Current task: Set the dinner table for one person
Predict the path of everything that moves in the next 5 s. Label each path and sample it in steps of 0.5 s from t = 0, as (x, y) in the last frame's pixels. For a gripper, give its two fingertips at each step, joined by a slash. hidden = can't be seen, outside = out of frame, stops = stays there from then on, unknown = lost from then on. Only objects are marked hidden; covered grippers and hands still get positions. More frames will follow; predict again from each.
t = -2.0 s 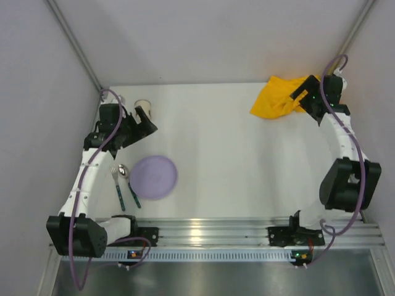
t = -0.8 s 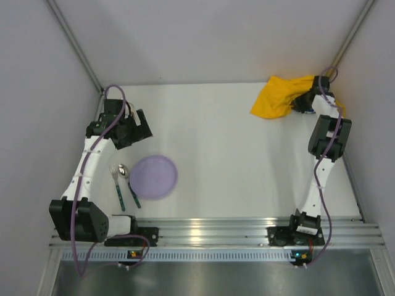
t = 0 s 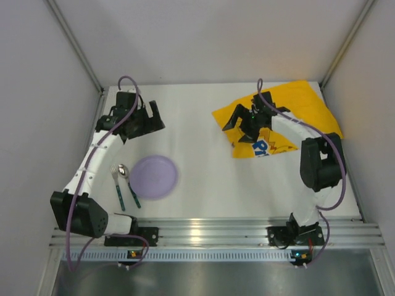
yellow cloth placemat: (281, 118) (279, 121) (280, 121) (280, 121) (242, 131) (236, 135) stops
cream cup with brown band: hidden (147, 109) (151, 109) (147, 110) (139, 110) (131, 112) (128, 113) (134, 112) (139, 113) (151, 110) (184, 103)
robot's left gripper: (144, 132)/(164, 126) (207, 142)/(226, 142) (227, 149)/(234, 148) (238, 148)/(238, 148) (185, 145)/(185, 145) (176, 153)/(176, 153) (132, 105)/(152, 97) (119, 111)/(136, 105) (129, 116)/(145, 110) (139, 117)/(152, 112) (188, 100)/(195, 94)
robot's right gripper: (225, 129)/(240, 140) (262, 133)/(279, 143) (275, 153)/(294, 164) (276, 158)/(296, 169) (275, 159)/(295, 169) (275, 154)/(294, 165) (276, 154)/(295, 165) (279, 155)/(299, 166) (280, 160)/(301, 171) (280, 156)/(300, 167) (259, 113)/(274, 122)

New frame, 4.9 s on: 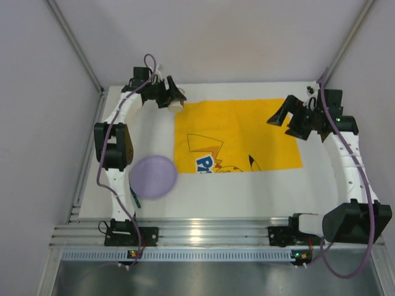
cream cup with brown band: (177, 101) (213, 113) (231, 125) (231, 126) (229, 135) (230, 139) (234, 130) (275, 109) (286, 106) (277, 106) (275, 106)
robot's left gripper: (176, 104)/(186, 98) (229, 115)/(226, 106) (241, 133)/(238, 121) (242, 134)/(238, 123) (242, 139)/(237, 127) (239, 136)/(238, 130) (198, 122)/(214, 118) (144, 130)/(167, 126) (130, 152)/(153, 147) stops
robot's right gripper: (268, 122)/(285, 132) (244, 98)/(251, 107) (235, 101)/(240, 109) (238, 116)/(238, 117) (237, 120)/(237, 120) (235, 127)/(235, 127) (234, 124)/(234, 124) (276, 96)/(277, 96) (286, 98)/(287, 98) (275, 97)/(276, 97) (261, 94)/(274, 100)

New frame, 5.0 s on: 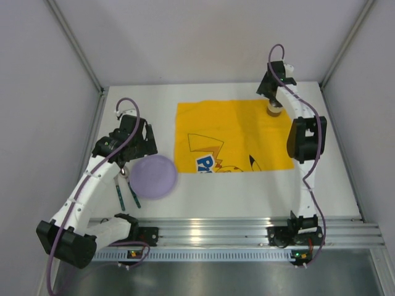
purple plate: (154, 177) (154, 177) (154, 177) (154, 177) (152, 177) (149, 176) (152, 169) (197, 138) (224, 134) (231, 137) (233, 138)
robot's left gripper: (128, 154)/(151, 149) (125, 152)/(148, 146) (124, 152)/(147, 145) (119, 153)/(143, 147) (118, 154)/(142, 147) (118, 154)/(142, 147) (118, 150)/(141, 144) (120, 149)/(143, 142) (123, 149)/(146, 142) (120, 165)/(142, 156) (120, 180)/(136, 169)
robot's right gripper: (261, 94)/(274, 100) (190, 128)/(207, 131) (170, 163)/(185, 165) (166, 169)/(180, 170) (167, 174)/(176, 174) (171, 175)/(172, 175) (170, 167)/(170, 167) (215, 123)/(215, 123) (249, 130)/(249, 130) (253, 133)/(266, 137) (256, 129)/(272, 134)

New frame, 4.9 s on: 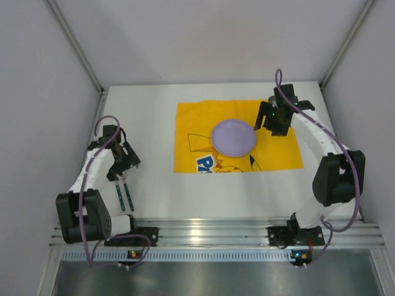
green-handled spoon: (126, 187) (127, 190) (130, 186) (139, 155) (145, 134) (145, 133) (152, 131) (185, 119) (207, 115) (203, 127) (209, 133)
robot's left gripper: (119, 178)/(136, 167) (124, 179)/(131, 175) (127, 176)/(130, 174) (136, 143)/(139, 142) (146, 129)/(154, 125) (143, 140)/(153, 135) (150, 134)/(150, 134) (191, 122)/(191, 121) (215, 115)/(215, 115) (203, 127)/(203, 127) (197, 140)/(197, 140)
robot's right gripper: (255, 129)/(272, 134) (258, 139)/(275, 145) (263, 137)/(279, 143) (263, 138)/(279, 143) (263, 138)/(279, 143) (265, 139)/(281, 145) (265, 139)/(282, 144) (219, 129)/(232, 132) (215, 129)/(225, 132) (227, 133)/(240, 135) (240, 146)/(256, 148)

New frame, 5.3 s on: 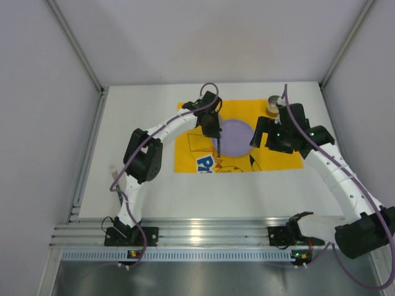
green-handled spoon: (218, 134) (269, 134) (267, 138) stops
green-handled fork: (118, 187) (118, 187) (118, 187) (118, 187) (118, 187) (118, 187) (119, 187) (127, 178) (161, 131) (186, 136) (190, 140)
robot's left gripper: (219, 137)/(220, 137) (272, 139)/(273, 138) (268, 137)/(269, 136) (269, 134)/(275, 131) (172, 120)/(185, 112) (108, 180)/(124, 169) (115, 186)/(124, 180) (122, 184)/(123, 183) (159, 123)/(160, 122) (191, 137)/(192, 137) (168, 132)/(187, 132)
robot's right gripper: (252, 143)/(274, 148) (273, 148)/(297, 155) (279, 160)/(304, 167) (276, 160)/(301, 168) (264, 149)/(287, 156) (250, 138)/(272, 143) (252, 136)/(274, 141) (257, 131)/(279, 137) (258, 130)/(281, 136) (264, 131)/(287, 137) (265, 132)/(288, 138)

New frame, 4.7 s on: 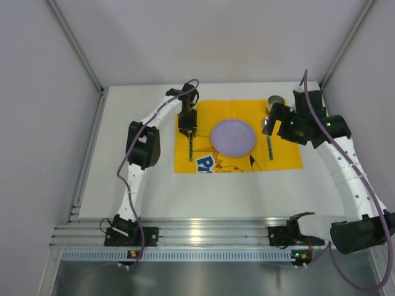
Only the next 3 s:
robot's left gripper: (189, 137)/(194, 136) (144, 129)/(164, 129) (126, 154)/(145, 151) (133, 145)/(151, 144) stops
robot's right gripper: (264, 131)/(287, 138) (266, 133)/(289, 139) (267, 139)/(289, 145) (273, 149)/(296, 154) (273, 161)/(295, 158) (272, 139)/(294, 138) (272, 138)/(293, 136)

